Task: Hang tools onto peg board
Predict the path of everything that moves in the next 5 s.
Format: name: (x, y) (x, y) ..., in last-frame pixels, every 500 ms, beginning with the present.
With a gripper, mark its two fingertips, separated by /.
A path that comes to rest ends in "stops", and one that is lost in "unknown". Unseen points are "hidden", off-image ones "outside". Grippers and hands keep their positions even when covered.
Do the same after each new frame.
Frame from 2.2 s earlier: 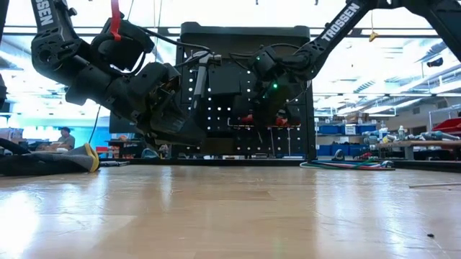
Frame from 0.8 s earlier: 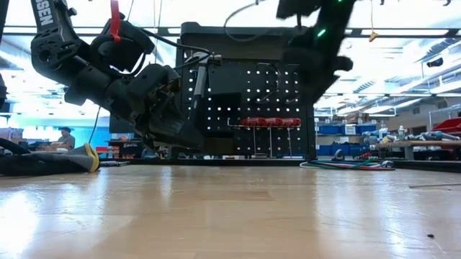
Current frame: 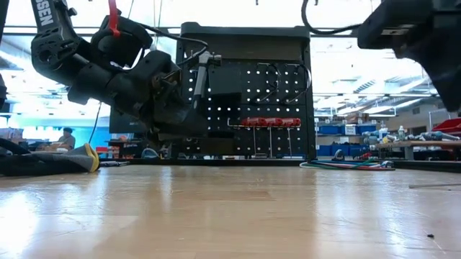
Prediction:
red T-handle hex key: (455, 184) (455, 184) (459, 185) (387, 173) (382, 172) (363, 170) (318, 167) (286, 167) (286, 167) (276, 166) (261, 151)
robot's right gripper: outside outside outside (370, 162)/(390, 164) (369, 171)/(390, 174) (372, 174)/(374, 175) (317, 137)/(317, 137) (296, 130)/(299, 130) (297, 175)/(305, 174) (300, 179)/(300, 179) (252, 129)/(252, 129)

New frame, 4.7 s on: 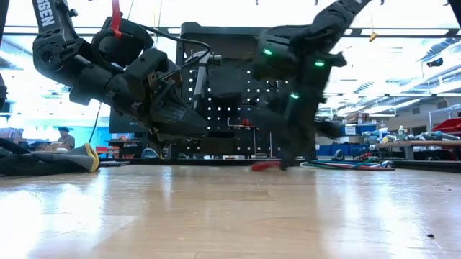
red T-handle hex key: (270, 165) (254, 142) (238, 119) (238, 121) (237, 122) (237, 123) stops
robot's right gripper: (279, 162)/(279, 162) (250, 121)/(250, 121) (241, 120)/(241, 120) (243, 123)/(243, 123) (240, 123)/(240, 123) (239, 125)/(240, 125) (240, 127)/(244, 127) (240, 131)/(250, 131) (237, 132)/(241, 133) stops

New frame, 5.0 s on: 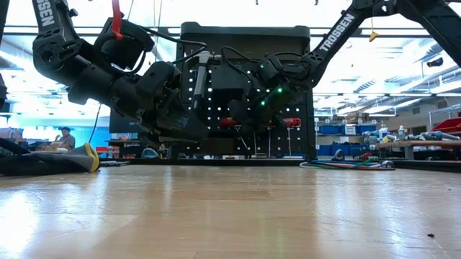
robot's left gripper: (206, 138)/(208, 132) (206, 138)/(208, 132) (206, 138)/(208, 132) (207, 137)/(209, 131) (209, 131)/(212, 124) stops
robot's right gripper: (241, 132)/(241, 132) (244, 136)/(244, 136) (246, 132)/(246, 132) (253, 125)/(253, 125) (257, 129)/(257, 129) (252, 136)/(252, 136) (251, 134)/(251, 134) (249, 133)/(249, 133) (247, 144)/(247, 144) (242, 147)/(243, 147) (237, 139)/(237, 139)

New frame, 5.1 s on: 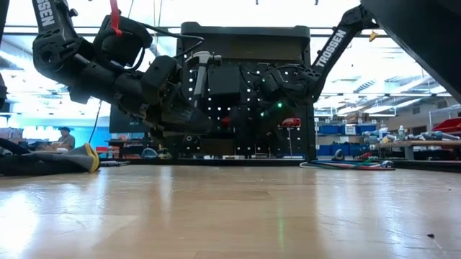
robot's left gripper: (209, 131)/(212, 124) (209, 131)/(212, 124) (209, 131)/(212, 124) (210, 130)/(212, 124) (213, 121)/(214, 114) (197, 77)/(193, 62) (214, 77)/(215, 53) (255, 3)/outside (221, 80)/(224, 64) (186, 138)/(188, 130) (174, 125)/(178, 118)
robot's right gripper: (239, 140)/(239, 140) (246, 140)/(246, 140) (240, 143)/(240, 143) (269, 142)/(269, 142) (376, 124)/(378, 125) outside outside outside (455, 99)/(423, 97) (224, 93)/(228, 91) (206, 115)/(212, 116)

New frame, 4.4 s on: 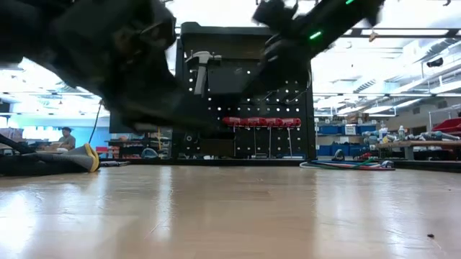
gray screwdriver bit holder: hidden hidden hidden hidden hidden hidden hidden hidden (373, 186) (346, 185) (331, 184)
robot's left gripper: (209, 129)/(212, 121) (171, 124)/(174, 115) (187, 123)/(192, 120) (215, 77)/(220, 62) outside outside outside (337, 36)/(353, 20) (290, 35)/(302, 23) (257, 6)/outside (259, 111)/(268, 106)
robot's right gripper: (239, 90)/(240, 87) (205, 118)/(212, 118) (214, 121)/(228, 123) (241, 91)/(246, 92) outside outside outside outside (333, 167)/(338, 156) (310, 56)/(314, 68) (324, 162)/(330, 160)

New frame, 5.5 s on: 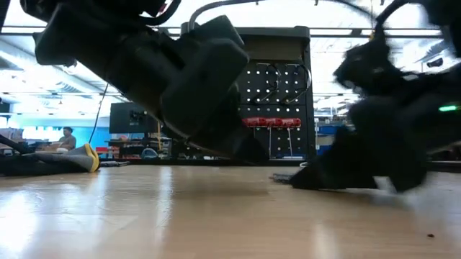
gray screwdriver bit holder: (308, 181) (305, 180) (305, 180) (303, 181) (287, 171) (255, 147) (223, 123) (216, 129) hidden hidden hidden
robot's left gripper: (255, 159)/(264, 161) (225, 160)/(231, 163) (236, 152)/(244, 152) (300, 58)/(311, 44) outside outside (100, 40)/(92, 34) (93, 71)/(86, 66) (108, 53)/(105, 50) (110, 56)/(110, 50) (149, 33)/(152, 22)
robot's right gripper: (288, 181)/(302, 173) (283, 134)/(295, 132) (301, 179)/(305, 174) (301, 200)/(302, 194) (292, 171)/(292, 167) (188, 110)/(199, 110) (199, 114)/(209, 114) (214, 122)/(223, 124) (210, 129)/(225, 134) (213, 119)/(228, 119) (255, 117)/(256, 112)

